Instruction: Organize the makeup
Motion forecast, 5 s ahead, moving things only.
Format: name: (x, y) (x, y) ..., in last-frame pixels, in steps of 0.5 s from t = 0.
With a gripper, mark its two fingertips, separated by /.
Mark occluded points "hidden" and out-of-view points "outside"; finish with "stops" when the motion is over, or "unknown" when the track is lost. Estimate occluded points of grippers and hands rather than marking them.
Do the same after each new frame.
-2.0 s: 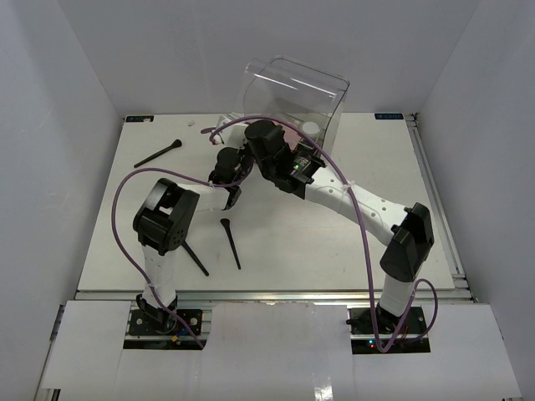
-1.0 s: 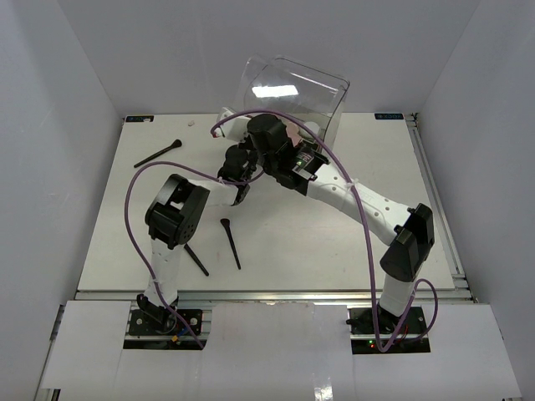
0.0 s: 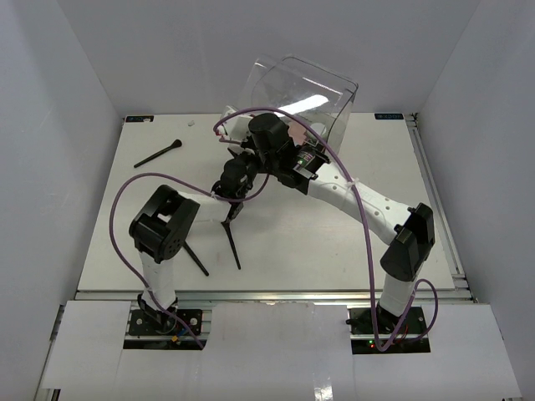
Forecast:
clear curved organizer lid: (293, 91) (296, 102) (298, 124) stops
smoky plastic organizer drawer: hidden hidden hidden (293, 165) (293, 165) (293, 165) (293, 165) (293, 165) (293, 165) (290, 168) (285, 174)
robot's left gripper: (260, 147)/(282, 147) (232, 169)/(255, 165) (225, 174)/(246, 175) (267, 183)/(278, 180) (276, 174)/(284, 169) (276, 175)/(284, 169) (279, 166)/(285, 162) (278, 169)/(282, 165) (280, 166)/(282, 164) (276, 171)/(277, 170) (264, 184)/(272, 178)
robot's right gripper: (270, 124)/(270, 124) (263, 150)/(273, 130) (278, 179)/(284, 156) (327, 207)/(332, 188) (334, 198)/(339, 180) stops

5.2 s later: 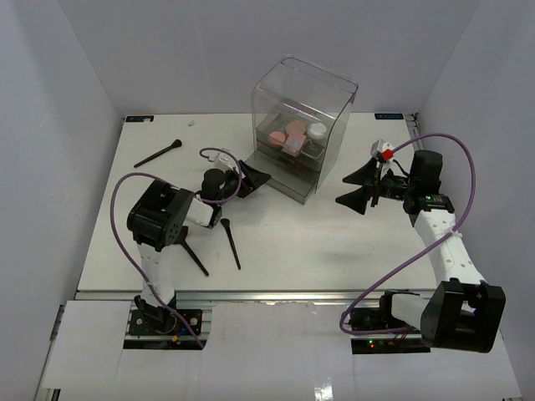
slim black makeup brush: (231, 243) (231, 243) (231, 243) (231, 243) (232, 242) (250, 227) (285, 186) (286, 178) stops
robot's left gripper: (260, 181)/(270, 175) (216, 147)/(237, 146) (154, 190)/(183, 187) (150, 191)/(180, 187) (150, 191)/(179, 187) (149, 191)/(179, 187) (150, 191)/(180, 187) (153, 191)/(182, 188) (184, 199)/(209, 195) (189, 243)/(206, 233) (188, 255)/(198, 249)
robot's right gripper: (335, 198)/(342, 180) (289, 212)/(293, 191) (235, 247)/(243, 229) (225, 253)/(241, 234) (232, 242)/(234, 239) (247, 232)/(248, 231) (292, 176)/(292, 175) (285, 177)/(291, 164) (282, 186)/(293, 162) (303, 213)/(311, 191) (304, 216)/(311, 193)

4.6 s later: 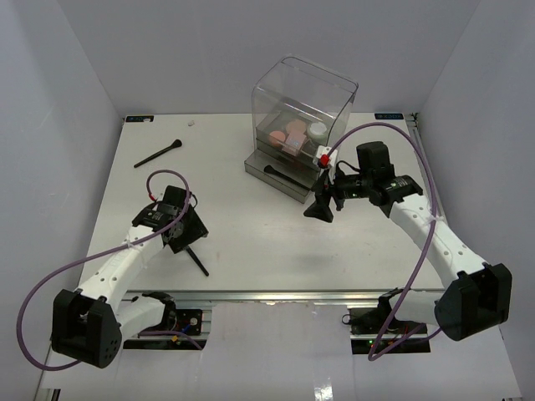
black fan makeup brush: (187, 249) (188, 248) (199, 234) (232, 190) (271, 165) (274, 170) stops
robot's left gripper: (187, 246)/(204, 235) (188, 255)/(198, 249) (192, 252)/(195, 249) (234, 191)/(238, 188) (272, 165)/(274, 162) (278, 169)/(284, 159) (243, 154)/(256, 150) (178, 154)/(195, 157) (149, 132)/(168, 138) (150, 140)/(167, 146) (151, 147)/(166, 152)
robot's right gripper: (303, 212)/(311, 190) (304, 216)/(311, 193) (304, 216)/(311, 193) (308, 212)/(316, 190) (313, 210)/(322, 188) stops

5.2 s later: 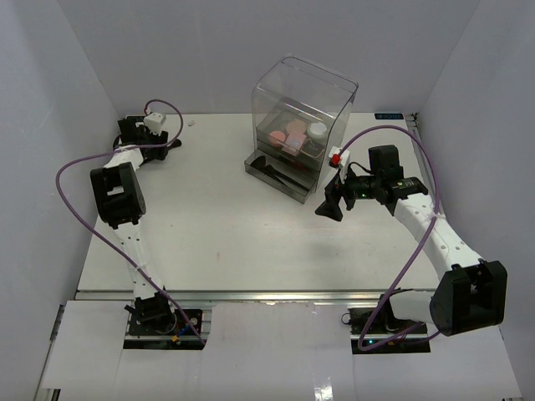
smoky plastic organizer drawer: (283, 175) (283, 175) (283, 175) (283, 175) (283, 175) (283, 175) (283, 175) (283, 175) (283, 175) (285, 174) (293, 164)
round-tipped black makeup brush: (159, 153) (159, 156) (189, 174) (253, 169) (279, 163) (283, 165) (284, 169) (286, 172) hidden hidden hidden
robot's left gripper: (153, 148)/(166, 152) (158, 153)/(161, 154) (187, 170)/(189, 169) (265, 167)/(267, 165) (279, 157)/(280, 154) (274, 164)/(276, 161) (274, 172)/(282, 156) (274, 158)/(287, 150) (191, 173)/(220, 182) (181, 178)/(212, 187) (180, 178)/(211, 186)
robot's right gripper: (315, 211)/(324, 190) (315, 210)/(325, 189) (319, 207)/(329, 186) (324, 205)/(335, 185) (325, 204)/(337, 184) (326, 204)/(338, 184) (327, 203)/(339, 184) (322, 220)/(325, 203) (269, 209)/(269, 209) (269, 194)/(271, 190) (277, 190)/(290, 169)

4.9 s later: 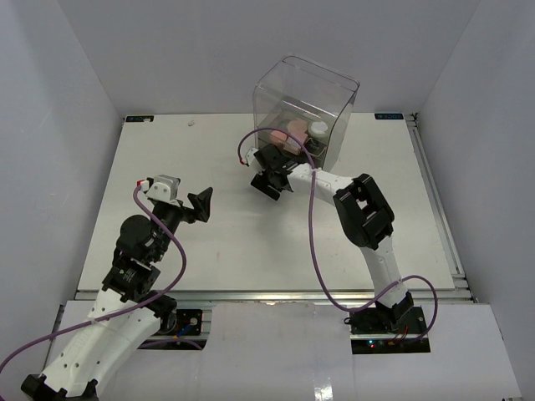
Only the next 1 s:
robot's left gripper: (180, 178)/(211, 186) (181, 178)/(212, 187) (193, 180)/(221, 191)
robot's right gripper: (277, 190)/(290, 170) (276, 207)/(284, 185) (345, 196)/(366, 176)

